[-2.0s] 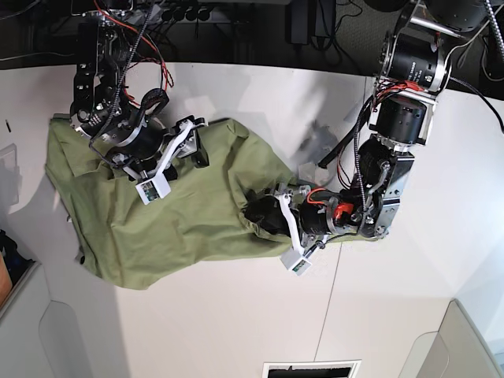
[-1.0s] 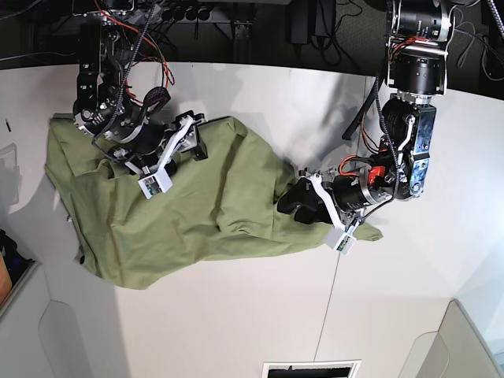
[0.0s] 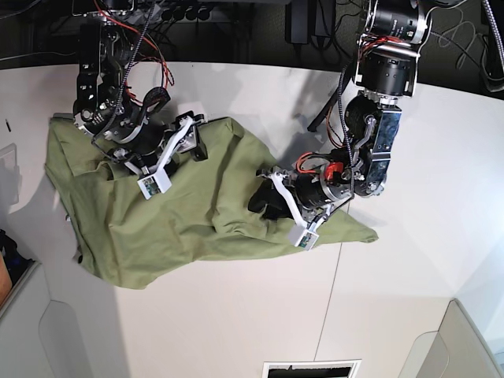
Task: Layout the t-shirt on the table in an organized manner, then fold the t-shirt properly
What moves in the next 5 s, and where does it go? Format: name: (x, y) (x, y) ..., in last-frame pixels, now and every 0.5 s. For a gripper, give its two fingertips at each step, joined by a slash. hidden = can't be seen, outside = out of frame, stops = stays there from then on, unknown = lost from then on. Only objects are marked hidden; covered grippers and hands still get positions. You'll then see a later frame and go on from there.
olive green t-shirt: (175, 198) (179, 198) (192, 195) (220, 185) (222, 182) (222, 182) (223, 180) (229, 167) (236, 147) (233, 146) (232, 155)
robot's left gripper: (259, 215)/(244, 206) (257, 216)/(256, 215) (316, 130)/(315, 128) (363, 85)/(351, 72) (406, 145)/(391, 133) (357, 236)/(341, 221) (376, 229)/(364, 221) (384, 235)/(373, 228) (386, 266)/(375, 259) (296, 243)/(287, 232) (259, 188)/(250, 179)
robot's right gripper: (202, 168)/(174, 176) (201, 168)/(174, 176) (193, 171)/(166, 179) (162, 186)/(135, 190) (137, 220)/(121, 222) (124, 213)/(124, 213) (122, 188)/(122, 188) (98, 136)/(97, 136) (97, 150)/(97, 150) (73, 211)/(61, 209) (91, 238)/(76, 232)

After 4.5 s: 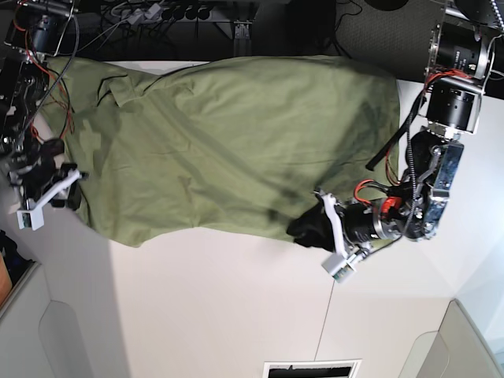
olive green t-shirt: (233, 146) (232, 155) (230, 164) (251, 167) (257, 167) (258, 167) (256, 169) (252, 169) (247, 168) (245, 164) (249, 159)
robot's left gripper: (296, 243)/(287, 232) (259, 188)/(250, 179) (246, 203)/(237, 196) (258, 224)/(248, 218) (260, 223)/(250, 217) (260, 221)/(251, 216) (260, 221)/(251, 216) (258, 213)/(249, 208) (255, 200)/(246, 196) (277, 187)/(269, 184) (292, 173)/(285, 170)
robot's right gripper: (73, 211)/(61, 209) (91, 238)/(76, 232) (130, 255)/(129, 255) (174, 161)/(174, 162) (173, 175)/(151, 185) (177, 195)/(157, 201) (190, 189)/(189, 189) (125, 269)/(125, 269) (112, 273)/(82, 275) (111, 206)/(104, 206) (103, 200)/(103, 200)

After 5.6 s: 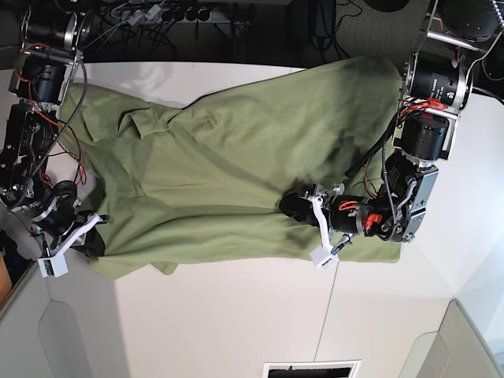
olive green t-shirt: (250, 168) (251, 165) (252, 162) (252, 162) (248, 169) (242, 179) (242, 184) (238, 189) (234, 195) stops
robot's left gripper: (293, 206)/(284, 201) (319, 211)/(310, 206) (315, 208)/(307, 203) (307, 170)/(301, 166) (306, 177)/(299, 173) (295, 194)/(287, 188) (344, 184)/(337, 178) (355, 179)/(347, 173) (366, 201)/(358, 194) (386, 176)/(375, 163) (410, 147)/(399, 139)
robot's right gripper: (97, 261)/(96, 261) (96, 195)/(95, 195) (97, 242)/(73, 242) (80, 206)/(80, 206) (86, 233)/(86, 233) (79, 268)/(78, 268) (104, 163)/(104, 163) (73, 169)/(72, 169) (66, 196)/(66, 196) (52, 115)/(44, 115) (59, 83)/(42, 83)

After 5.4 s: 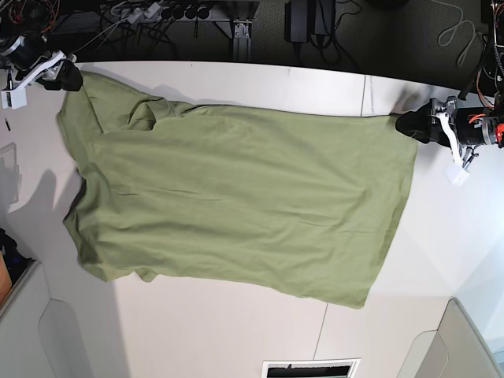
olive green t-shirt: (234, 195) (234, 195) (234, 195) (234, 195) (232, 194) (237, 203) (235, 220) (234, 226) (233, 227) (232, 222) (234, 196)
robot's left gripper: (411, 136)/(396, 127) (427, 154)/(412, 148) (439, 138)/(424, 136) (406, 133)/(392, 131) (384, 122)/(383, 122) (397, 147)/(396, 146) (405, 197)/(404, 196) (401, 219)/(387, 212) (395, 235)/(385, 229) (377, 211)/(368, 208) (384, 153)/(376, 147)
robot's right gripper: (72, 95)/(56, 92) (79, 95)/(63, 93) (79, 94)/(63, 92) (83, 96)/(67, 94) (83, 100)/(82, 100) (74, 128)/(73, 128) (67, 175)/(66, 174) (73, 189)/(62, 185) (71, 206)/(71, 206) (107, 180)/(107, 180) (109, 135)/(109, 135)

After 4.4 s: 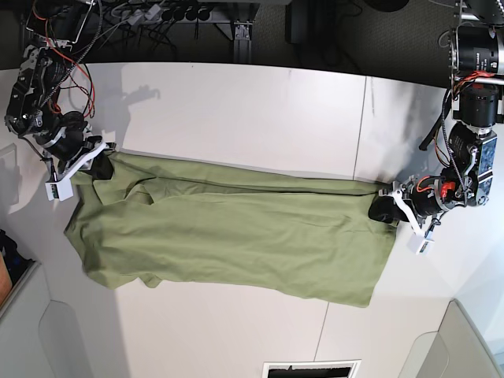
olive green t-shirt: (231, 228) (235, 202) (230, 174) (232, 166) (232, 166) (232, 166) (233, 166) (234, 166) (235, 164) (237, 148) (235, 142)
robot's left gripper: (376, 214)/(368, 210) (386, 170)/(378, 164) (373, 116)/(365, 107) (424, 169)/(411, 159) (411, 244)/(394, 236) (391, 244)/(373, 243) (382, 239)/(378, 239) (381, 238)/(378, 238) (401, 240)/(399, 240) (413, 186)/(412, 186) (405, 140)/(403, 139)
robot's right gripper: (105, 183)/(105, 183) (110, 148)/(110, 148) (106, 107)/(106, 107) (65, 149)/(65, 149) (52, 200)/(41, 197) (55, 234)/(42, 226) (83, 241)/(67, 235) (91, 233)/(91, 233) (83, 244)/(82, 244) (75, 200)/(74, 200) (72, 175)/(72, 175)

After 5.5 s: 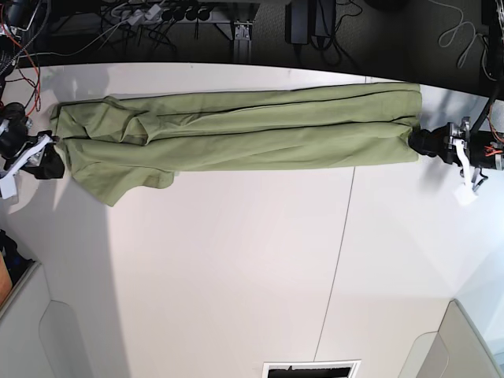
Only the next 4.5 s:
olive green t-shirt: (233, 136) (235, 135) (235, 135) (235, 133) (236, 128) (236, 127) (237, 131) (222, 138) (198, 142) (182, 146)
robot's left gripper: (417, 146)/(409, 142) (434, 147)/(425, 145) (417, 140)/(408, 142) (404, 129)/(395, 131) (406, 109)/(394, 106) (405, 108)/(398, 107) (405, 127)/(404, 126) (349, 127)/(347, 124) (249, 145)/(247, 142) (199, 161)/(197, 159)
robot's right gripper: (60, 181)/(50, 181) (102, 173)/(102, 173) (107, 163)/(107, 163) (107, 162)/(107, 162) (107, 163)/(107, 163) (107, 163)/(107, 163) (107, 167)/(107, 167) (106, 174)/(106, 174) stops

